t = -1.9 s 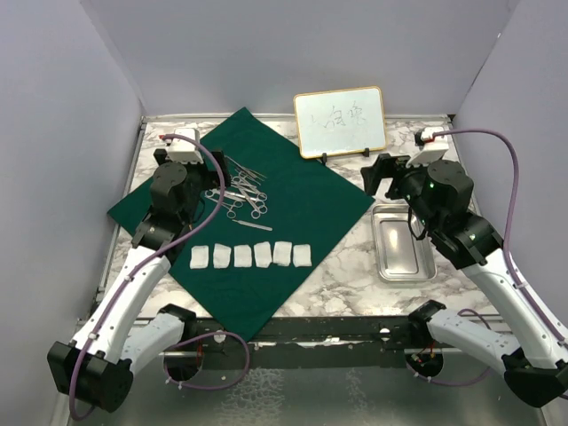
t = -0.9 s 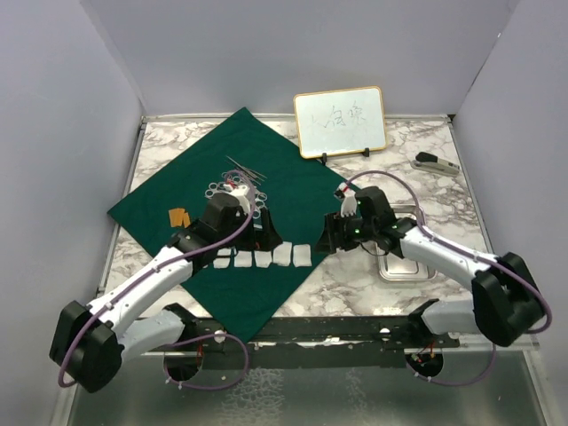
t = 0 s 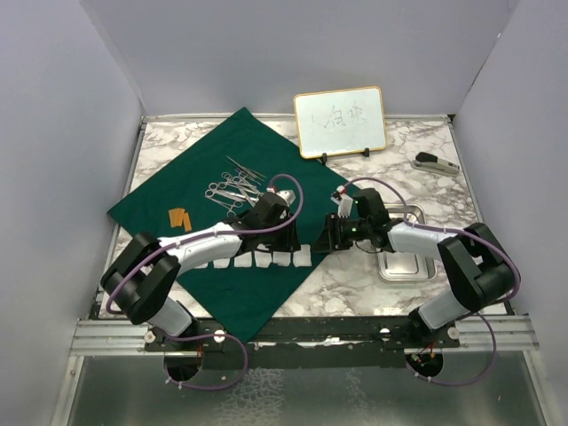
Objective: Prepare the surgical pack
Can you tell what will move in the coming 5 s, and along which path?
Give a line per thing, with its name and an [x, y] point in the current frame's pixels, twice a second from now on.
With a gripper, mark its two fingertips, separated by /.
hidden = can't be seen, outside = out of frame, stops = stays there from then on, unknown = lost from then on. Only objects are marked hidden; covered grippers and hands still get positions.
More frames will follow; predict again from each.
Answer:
white gauze pad: [302, 256] [302, 256] [302, 256] [302, 256] [302, 255] [295, 252] [280, 251] [267, 250] [268, 251] [275, 252] [279, 253]
robot's left gripper: [294, 247]/[300, 248] [297, 251]/[299, 251] [296, 252]/[296, 252] [296, 252]/[296, 252] [293, 252]/[295, 252] [253, 190]/[270, 191] [232, 179]/[250, 181] [223, 182]/[241, 183] stops
robot's right gripper: [312, 249]/[319, 249] [311, 252]/[316, 252] [307, 249]/[312, 249] [303, 243]/[309, 245] [305, 250]/[306, 250] [301, 243]/[301, 243] [280, 250]/[280, 250] [271, 243]/[272, 244] [272, 246]/[272, 246] [282, 247]/[282, 248] [286, 249]/[286, 249]

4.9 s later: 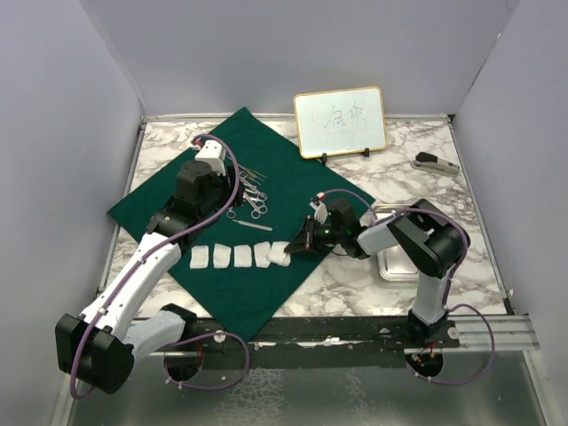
robot's left gripper: [225, 184]/[242, 185] [225, 184]/[242, 185] [226, 184]/[243, 186] [226, 185]/[244, 186] [227, 185]/[244, 186] [227, 185]/[244, 187] [227, 186]/[244, 187] [227, 186]/[244, 187] [227, 186]/[245, 187] [227, 186]/[245, 187] [232, 195]/[251, 196]

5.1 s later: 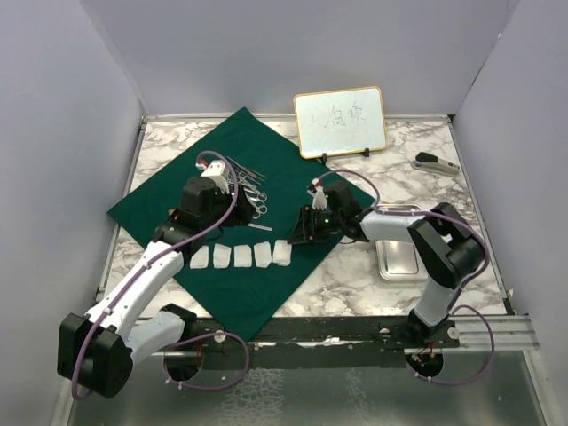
robot's left gripper: [237, 209]/[254, 209] [282, 246]/[282, 246] [279, 244]/[279, 244] [277, 246]/[277, 246] stops
robot's right gripper: [290, 241]/[299, 241] [296, 248]/[304, 249] [291, 246]/[297, 248] [286, 241]/[294, 245] [284, 239]/[292, 243] stops

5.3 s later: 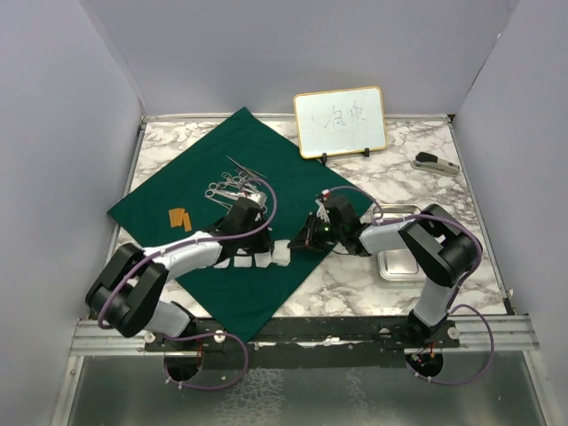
white gauze pad: [281, 251] [268, 253] [254, 254] [249, 254] [251, 254] [257, 253] [260, 253] stops
white gauze pad: [281, 254] [269, 255] [256, 257] [251, 256] [253, 255] [258, 255] [260, 255] stops
robot's left gripper: [272, 245]/[274, 245] [233, 158]/[244, 158] [209, 173]/[222, 173] [208, 172]/[221, 172] [208, 172]/[221, 172] [208, 173]/[221, 173] [208, 173]/[221, 173] [209, 173]/[222, 173] [209, 173]/[222, 173] [209, 175]/[227, 175] [230, 225]/[253, 225]
robot's right gripper: [289, 246]/[289, 246] [282, 246]/[282, 246] [254, 247]/[254, 247] [251, 246]/[251, 246] [256, 247]/[256, 247] [263, 246]/[263, 247] [267, 246]/[268, 246] [267, 243]/[268, 243] [269, 244]/[269, 244] [267, 243]/[271, 244] [288, 231]/[300, 231]

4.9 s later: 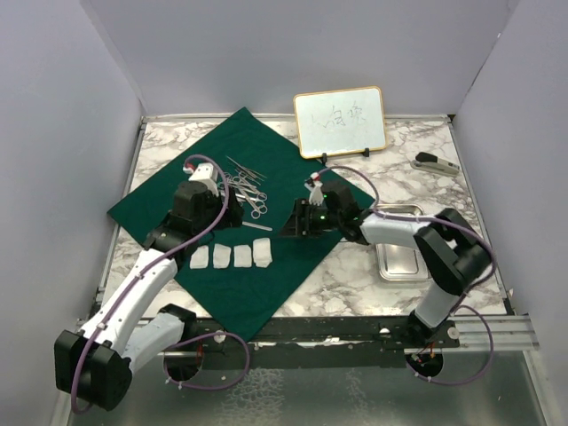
white gauze pad: [262, 250] hidden hidden hidden hidden hidden hidden hidden hidden hidden [335, 210]
white gauze pad: [262, 252] hidden hidden hidden hidden hidden hidden hidden hidden [277, 245] [335, 212]
white gauze pad: [263, 255] [263, 255] [263, 255] [263, 255] hidden hidden hidden hidden hidden [277, 247] [335, 214]
robot's left gripper: [221, 211]/[244, 210] [261, 253]/[271, 256] [265, 251]/[274, 255] [262, 255]/[272, 259] [266, 258]/[267, 258] [265, 255]/[265, 255] [264, 256]/[264, 256] [263, 257]/[263, 257] [264, 257]/[264, 257] [260, 224]/[284, 230] [245, 157]/[272, 163]
robot's right gripper: [279, 234]/[290, 235] [313, 227]/[325, 228] [311, 236]/[320, 236] [302, 241]/[310, 242] [291, 238]/[300, 240] [273, 238]/[282, 241] [261, 243]/[270, 247] [262, 246]/[269, 251] [263, 250]/[265, 252] [274, 243]/[274, 243] [362, 197]/[363, 197]

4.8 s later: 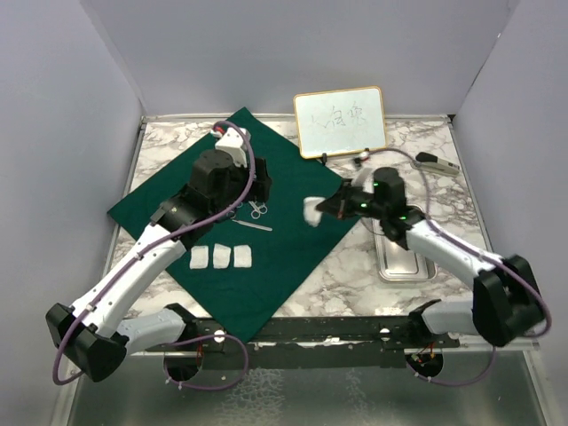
white gauze pad: [313, 209] [367, 212] [390, 213] [390, 216] [392, 219] [396, 220] stops
white gauze pad: [313, 211] [367, 214] [390, 215] [390, 217] [392, 220] [396, 220] stops
white gauze pad: [313, 213] [367, 216] [390, 215] [390, 218] [392, 221] [395, 221] stops
robot's left gripper: [244, 175]/[272, 180] [242, 168]/[268, 174] [246, 172]/[270, 179] [248, 173]/[271, 179] [248, 172]/[272, 179] [249, 172]/[272, 179] [249, 173]/[272, 180] [248, 173]/[273, 180] [233, 218]/[261, 220] [228, 248]/[250, 245] [227, 252]/[241, 253]
robot's right gripper: [319, 206]/[319, 206] [390, 205]/[391, 205] [397, 208]/[398, 209] [396, 213]/[397, 213] [401, 222]/[402, 223] [407, 222]/[408, 223] [408, 215]/[412, 224] [406, 206]/[417, 219] [342, 206]/[353, 205] [280, 241]/[288, 242] [278, 241]/[285, 242]

